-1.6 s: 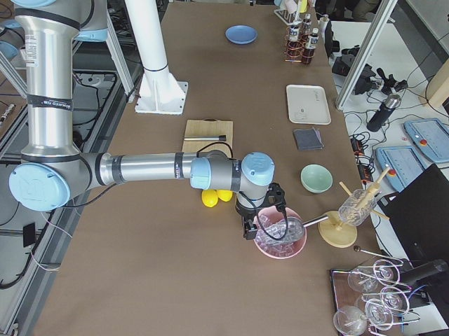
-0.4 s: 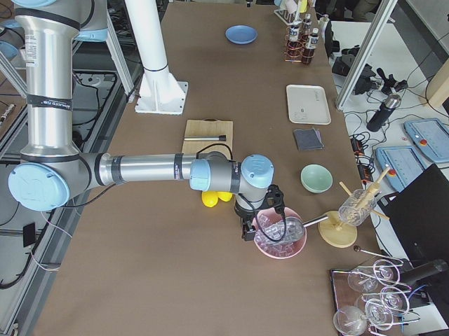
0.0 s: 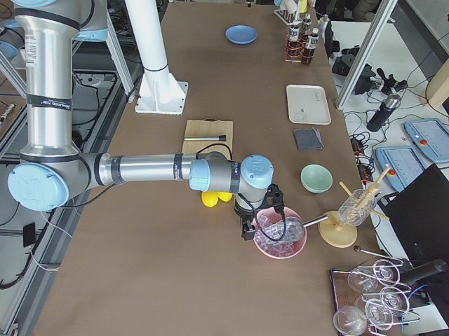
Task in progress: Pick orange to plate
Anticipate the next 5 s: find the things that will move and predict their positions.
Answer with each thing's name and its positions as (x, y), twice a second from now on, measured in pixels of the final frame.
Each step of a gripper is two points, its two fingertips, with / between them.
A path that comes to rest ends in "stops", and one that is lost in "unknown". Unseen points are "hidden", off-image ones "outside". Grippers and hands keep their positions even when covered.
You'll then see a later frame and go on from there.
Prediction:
blue plate: (241, 34) (241, 34) (241, 34) (241, 34) (241, 34) (241, 35) (243, 37) (244, 40) (241, 54) (237, 72) (233, 89)
left gripper: (248, 7)/(248, 5) (248, 8)/(248, 6) (248, 8)/(248, 6) (247, 15)/(247, 13) (247, 22)/(247, 20) (247, 29)/(247, 26) (247, 30)/(247, 28) (248, 32)/(248, 30) (243, 45)/(243, 44) (237, 62)/(237, 60) (231, 78)/(231, 77)
right gripper: (248, 239)/(246, 229) (248, 240)/(246, 230) (248, 241)/(246, 230) (247, 241)/(246, 231) (247, 241)/(245, 231) (247, 241)/(245, 230) (249, 236)/(248, 225) (252, 230)/(251, 220) (256, 215)/(255, 205) (260, 197)/(259, 188) (265, 179)/(264, 170)

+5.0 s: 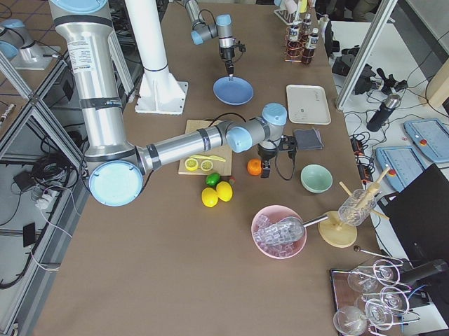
orange: (255, 167) (255, 167) (255, 166) (256, 164) (257, 163) (258, 144) (253, 117) (243, 107) (232, 97) (229, 93) (229, 93)
left gripper: (231, 80)/(231, 78) (228, 82)/(228, 81) (227, 84)/(227, 82) (228, 83)/(228, 81) (229, 83)/(229, 80) (231, 80)/(231, 76) (234, 73)/(234, 70) (237, 67)/(237, 63) (241, 60)/(241, 57) (242, 56)/(242, 53) (242, 36)/(242, 33)
right gripper: (265, 177)/(265, 169) (263, 175)/(262, 167) (261, 172)/(260, 165) (260, 170)/(259, 162) (260, 168)/(259, 160) (259, 149)/(258, 141) (252, 121)/(252, 114) (240, 111)/(241, 105) (229, 101)/(231, 95) (226, 99)/(228, 92) (246, 135)/(246, 127)

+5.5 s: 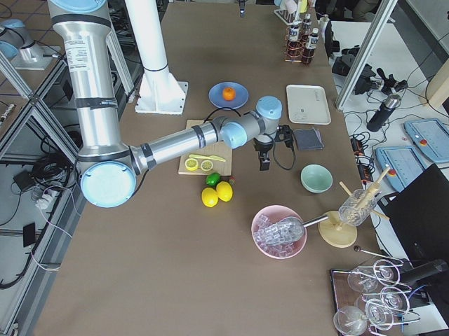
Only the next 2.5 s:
right gripper: (265, 170)/(263, 161) (262, 207)/(260, 197) (258, 226)/(256, 215) (254, 245)/(252, 234) stops

